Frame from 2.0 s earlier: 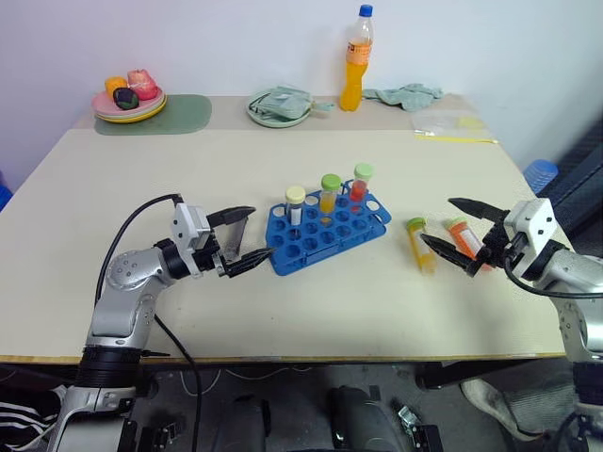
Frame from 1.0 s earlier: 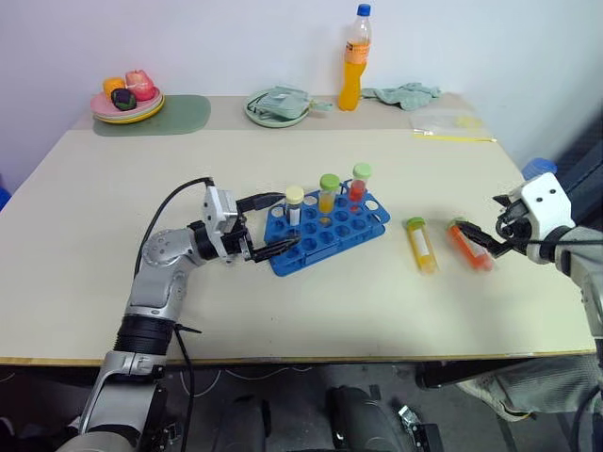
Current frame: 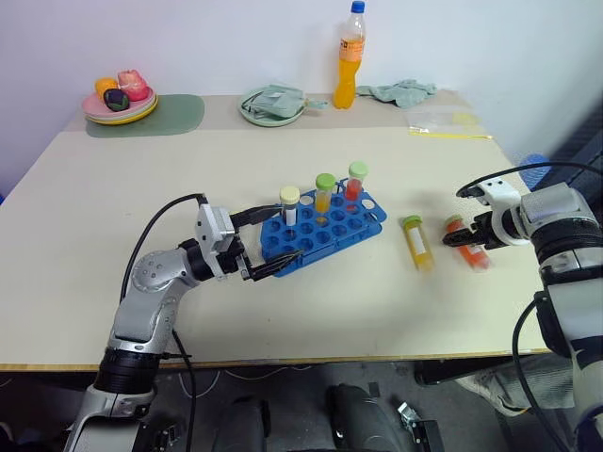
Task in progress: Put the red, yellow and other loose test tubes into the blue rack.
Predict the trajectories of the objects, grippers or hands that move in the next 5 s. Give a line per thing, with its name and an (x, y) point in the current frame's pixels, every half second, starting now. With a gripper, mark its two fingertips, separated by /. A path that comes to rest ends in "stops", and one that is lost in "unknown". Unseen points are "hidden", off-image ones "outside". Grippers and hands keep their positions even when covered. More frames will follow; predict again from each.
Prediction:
red test tube with light green cap: (467, 243) (457, 204) (407, 170) (378, 191) (372, 190) (373, 196) (373, 206) stops
left gripper: (284, 208)/(303, 251) (277, 207)/(298, 250) (277, 198)/(295, 240) (273, 204)/(291, 248) (272, 205)/(290, 248) (271, 205)/(290, 248) (272, 204)/(291, 247) (278, 202)/(296, 244) (282, 205)/(301, 247) stops
right gripper: (442, 241)/(462, 234) (439, 200)/(454, 196) (396, 158)/(419, 161) (367, 179)/(390, 178) (360, 180)/(384, 178) (359, 182)/(385, 178) (365, 189)/(395, 180) (407, 203)/(444, 184) (406, 229)/(425, 223) (401, 239)/(418, 234) (403, 238)/(421, 230)

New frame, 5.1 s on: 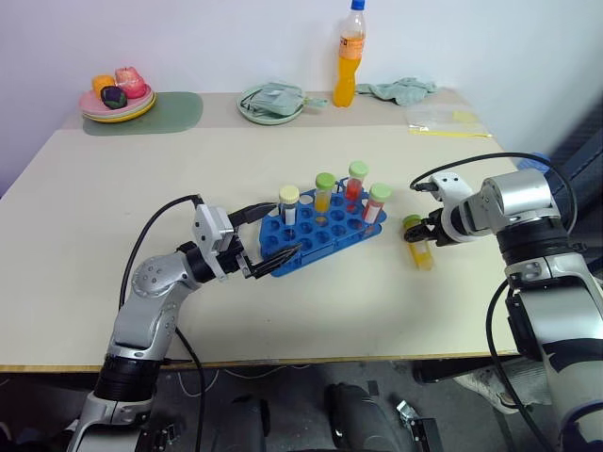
yellow test tube with green cap: (418, 243) (416, 221) (401, 188) (361, 193) (340, 203) (337, 207) (336, 207) (340, 209) (339, 218) (339, 223) (339, 223)
left gripper: (279, 204)/(302, 245) (280, 202)/(303, 243) (281, 198)/(303, 240) (275, 203)/(297, 245) (269, 205)/(291, 247) (272, 201)/(293, 243) (275, 200)/(295, 242) (273, 213)/(294, 253) (272, 215)/(293, 255) (265, 225)/(285, 266) (220, 217)/(251, 236)
right gripper: (403, 237)/(421, 230) (402, 214)/(418, 209) (388, 178)/(413, 175) (350, 183)/(375, 182) (329, 195)/(352, 192) (327, 198)/(349, 196) (326, 198)/(348, 197) (329, 201)/(351, 199) (329, 208)/(356, 201) (343, 201)/(383, 170) (364, 248)/(383, 203)

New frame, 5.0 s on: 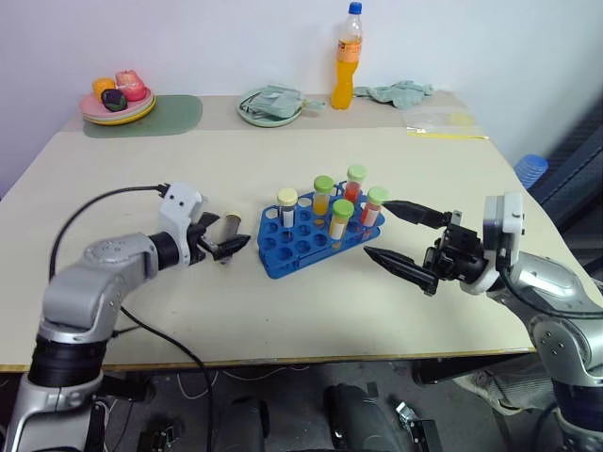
dark test tube with cream cap: (229, 237) (236, 236) (236, 236) (234, 236) (228, 217) (240, 156) (294, 194) (309, 216) (317, 229) (318, 233) (312, 236)
left gripper: (220, 217)/(251, 236) (224, 215)/(234, 217) (225, 224)/(236, 230) (227, 226)/(241, 232) (228, 209)/(239, 215) (237, 152)/(250, 156) (290, 186)/(302, 200) (306, 207)/(318, 223) (315, 219)/(329, 234) (313, 226)/(327, 238) (298, 216)/(321, 240)
right gripper: (364, 248)/(383, 203) (347, 245)/(368, 204) (345, 250)/(366, 208) (341, 248)/(363, 208) (341, 245)/(363, 205) (347, 250)/(370, 211) (363, 262)/(385, 222) (369, 260)/(392, 222) (372, 259)/(396, 221) stops

